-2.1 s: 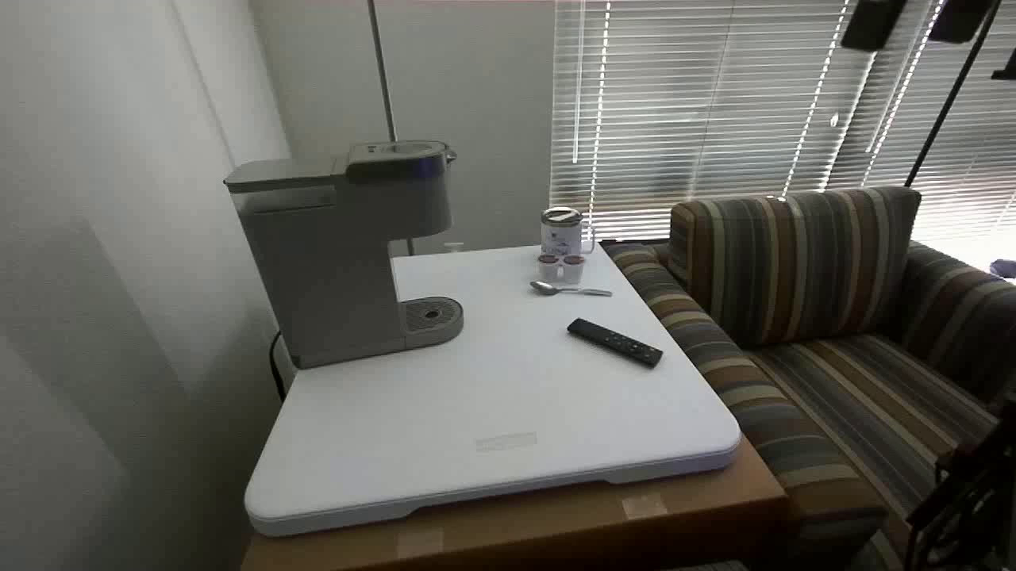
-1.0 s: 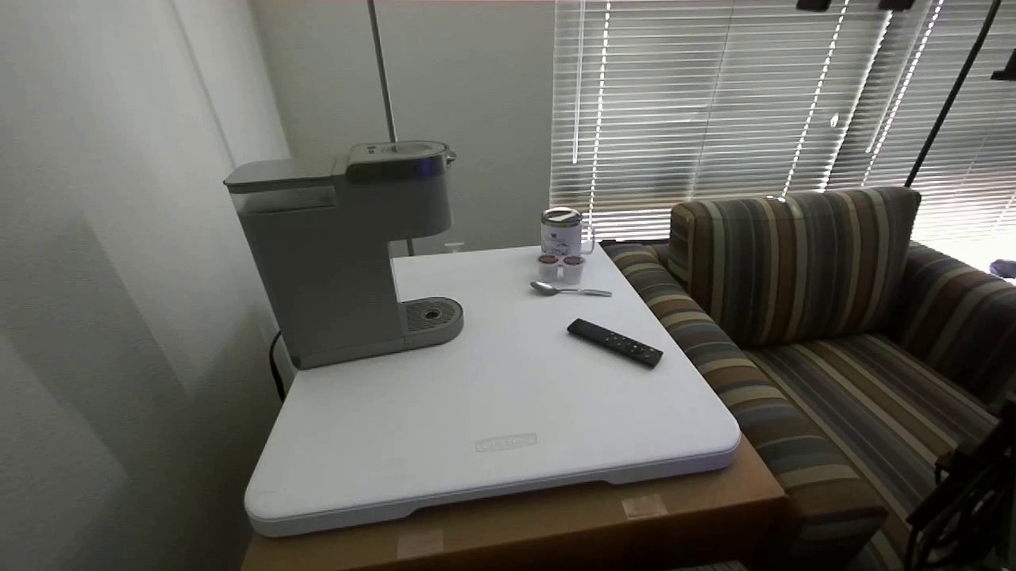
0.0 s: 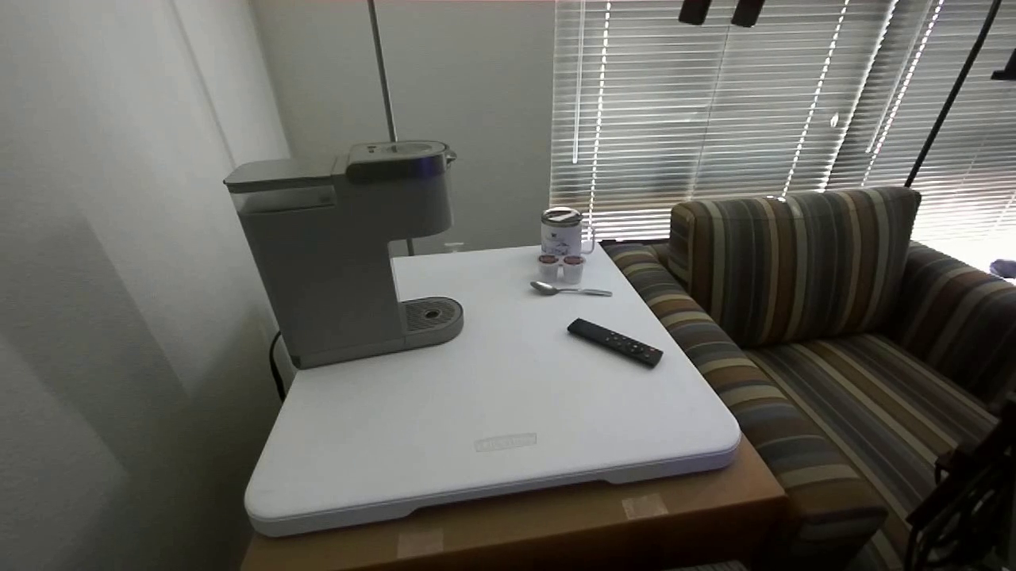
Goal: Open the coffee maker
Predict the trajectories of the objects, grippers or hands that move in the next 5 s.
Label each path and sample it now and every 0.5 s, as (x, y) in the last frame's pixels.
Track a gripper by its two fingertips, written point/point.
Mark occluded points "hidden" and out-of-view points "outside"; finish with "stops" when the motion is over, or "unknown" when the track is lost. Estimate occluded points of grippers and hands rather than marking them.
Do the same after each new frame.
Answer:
gripper: (738, 20)/(693, 21) (715, 46)/(671, 42) (655, 113)/(622, 97) (639, 119)/(606, 102) (601, 122)/(577, 109) (550, 104)/(550, 103) (533, 112)/(533, 112) (524, 123)/(524, 123) (515, 129)/(515, 129) (508, 148)/(507, 148) (482, 159)/(481, 159)

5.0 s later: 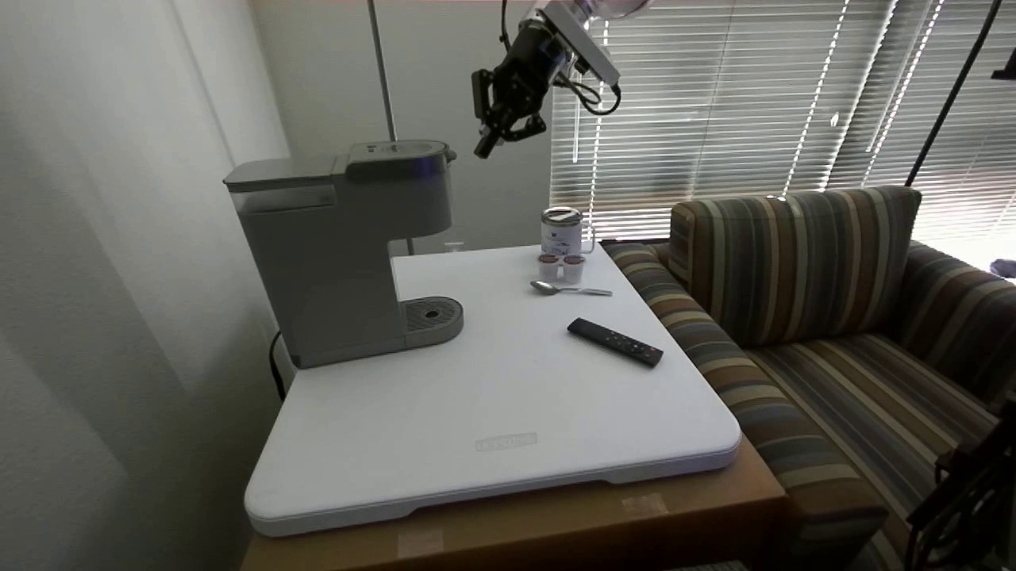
gray coffee maker lid: (398, 160) (398, 160) (398, 160) (398, 160) (397, 159) (398, 151) (398, 149) (398, 145) stops
gripper: (482, 159)/(481, 159) (471, 165)/(471, 165) (466, 170)/(465, 169) (460, 169)/(460, 169) (459, 167)/(459, 166) (452, 151)/(451, 150) (447, 143)/(447, 142) (445, 134)/(444, 134) (442, 124)/(441, 124) (438, 113)/(437, 113) (436, 111)/(435, 111)

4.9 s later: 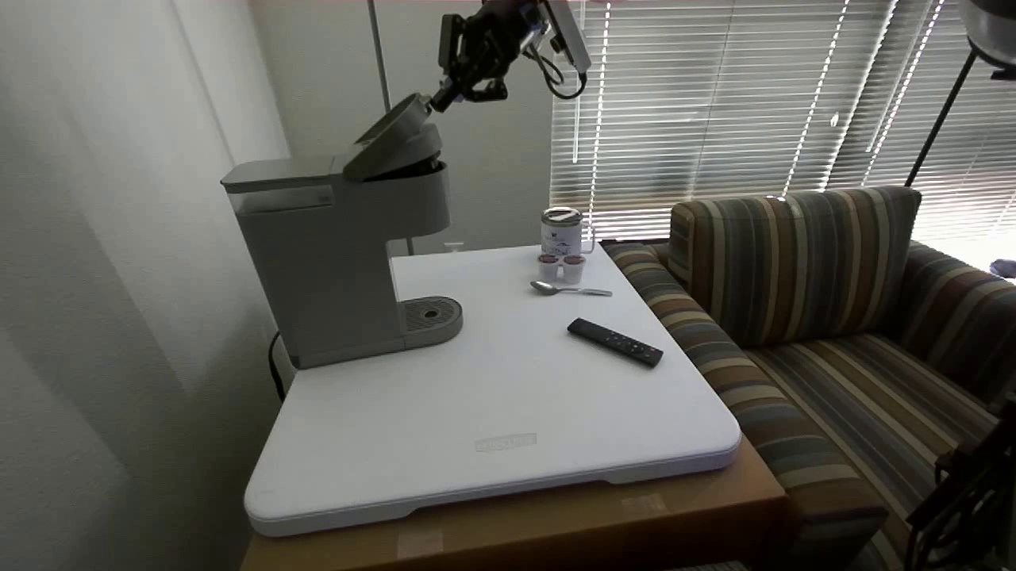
gripper: (437, 112)/(436, 112) (431, 105)/(430, 104) (419, 88)/(418, 88) (401, 68)/(401, 67) (417, 66)/(417, 66) (437, 79)/(436, 78) (437, 112)/(436, 111) (429, 112)/(429, 112) (426, 109)/(425, 108) (421, 102)/(421, 102) (415, 95)/(415, 94)

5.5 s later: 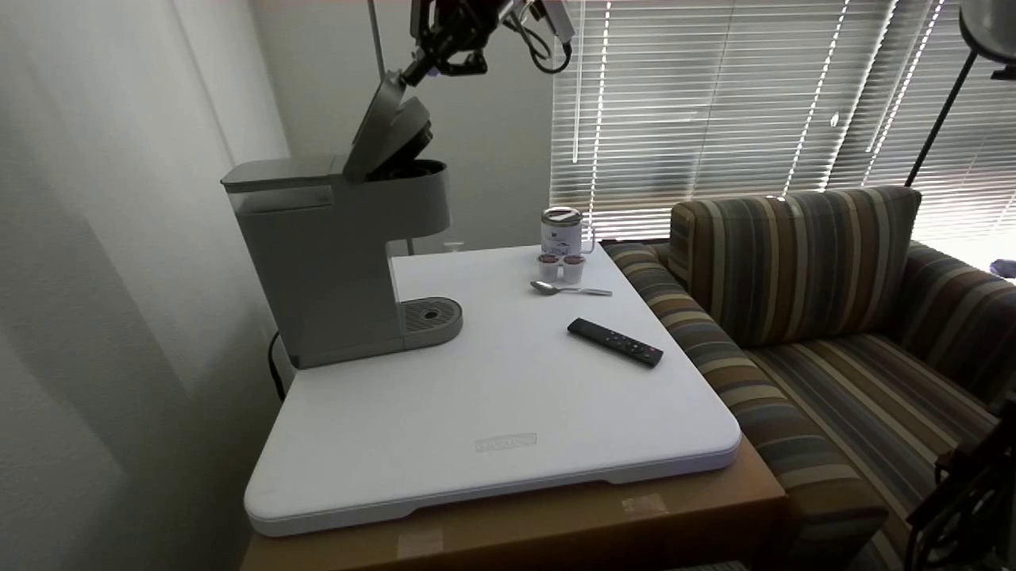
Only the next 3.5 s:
gripper: (409, 87)/(408, 86) (405, 89)/(405, 89) (399, 93)/(398, 93) (397, 95)/(396, 94) (400, 83)/(399, 82) (409, 52)/(408, 52) (461, 57)/(436, 36) (501, 69)/(448, 25)

